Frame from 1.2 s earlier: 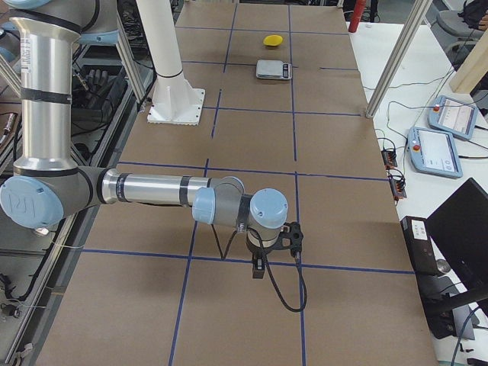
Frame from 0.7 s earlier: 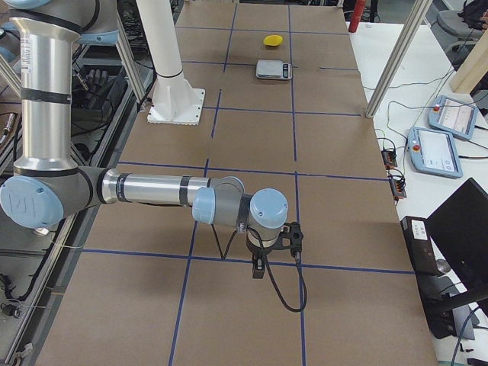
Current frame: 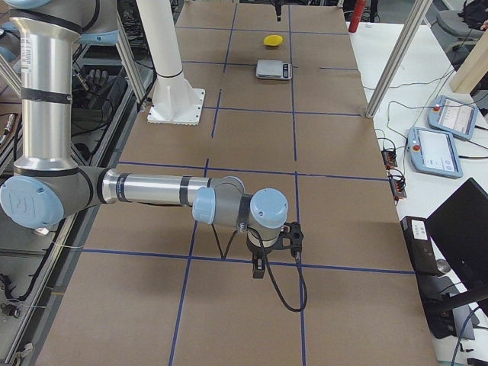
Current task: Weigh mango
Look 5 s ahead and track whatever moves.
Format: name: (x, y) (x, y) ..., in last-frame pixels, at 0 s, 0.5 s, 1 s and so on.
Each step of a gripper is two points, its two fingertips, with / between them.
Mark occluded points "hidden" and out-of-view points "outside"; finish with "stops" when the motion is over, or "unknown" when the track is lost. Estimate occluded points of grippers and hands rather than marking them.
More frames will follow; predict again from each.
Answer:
yellow mango: (273, 40) (273, 40) (273, 40) (273, 39) (273, 36) (272, 33) (274, 45) (274, 55) (273, 60) stops
right gripper: (279, 21)/(279, 18) (275, 35)/(275, 31) (273, 42)/(273, 38) (272, 42)/(272, 39) (271, 40)/(271, 36) (270, 39)/(270, 35) (272, 51)/(272, 47) (273, 61)/(273, 57) (274, 62)/(274, 58) (282, 47)/(282, 43) outside

